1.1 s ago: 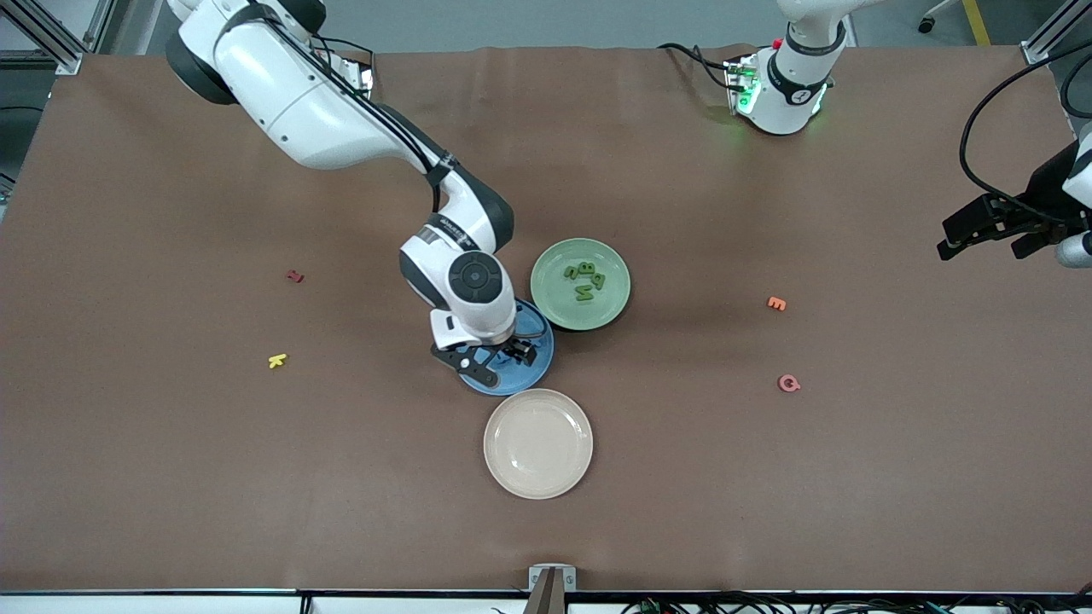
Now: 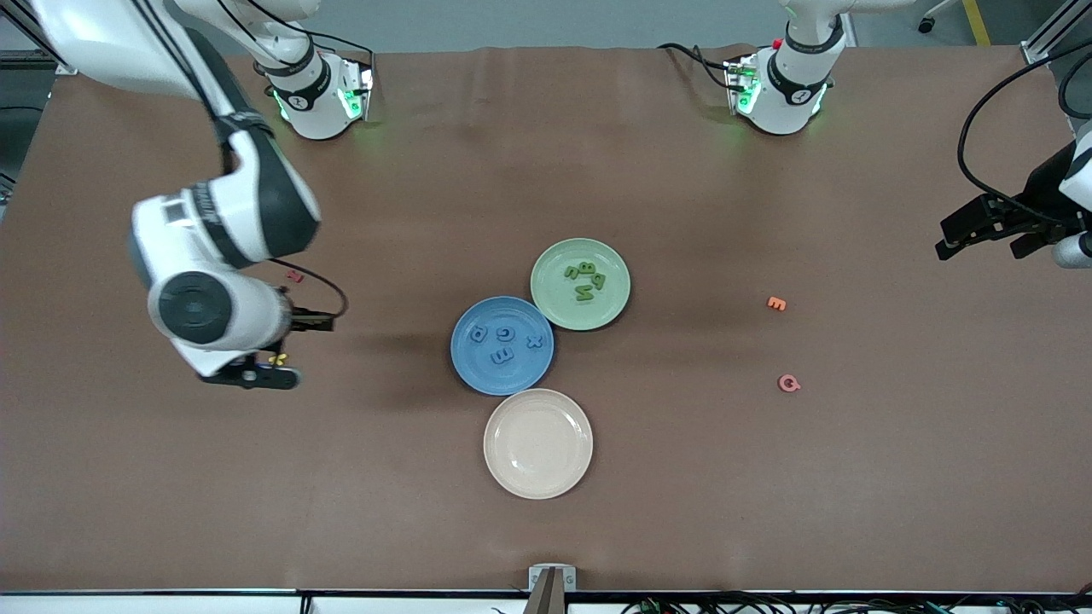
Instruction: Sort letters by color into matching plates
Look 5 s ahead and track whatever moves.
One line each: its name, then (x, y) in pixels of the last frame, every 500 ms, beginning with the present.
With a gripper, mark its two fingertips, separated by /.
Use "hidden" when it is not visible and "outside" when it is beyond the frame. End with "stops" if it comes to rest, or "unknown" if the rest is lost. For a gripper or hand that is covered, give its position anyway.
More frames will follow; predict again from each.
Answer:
robot's right gripper: (257, 315)/(314, 320) (174, 284)/(234, 288) (116, 280)/(174, 289) (106, 263)/(167, 271) (82, 219)/(150, 226) (89, 197)/(159, 201) (78, 192)/(149, 193) (61, 171)/(131, 169) stops

